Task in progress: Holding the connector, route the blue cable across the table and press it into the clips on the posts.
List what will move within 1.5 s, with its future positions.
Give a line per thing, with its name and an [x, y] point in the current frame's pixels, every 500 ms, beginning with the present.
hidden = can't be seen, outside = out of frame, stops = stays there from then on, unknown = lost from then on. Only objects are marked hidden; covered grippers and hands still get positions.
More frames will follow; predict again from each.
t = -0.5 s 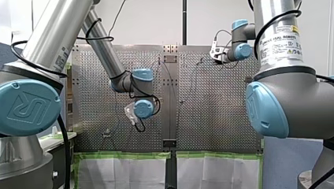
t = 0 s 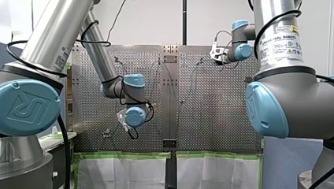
robot's left gripper: [147, 104] [141, 108] stops

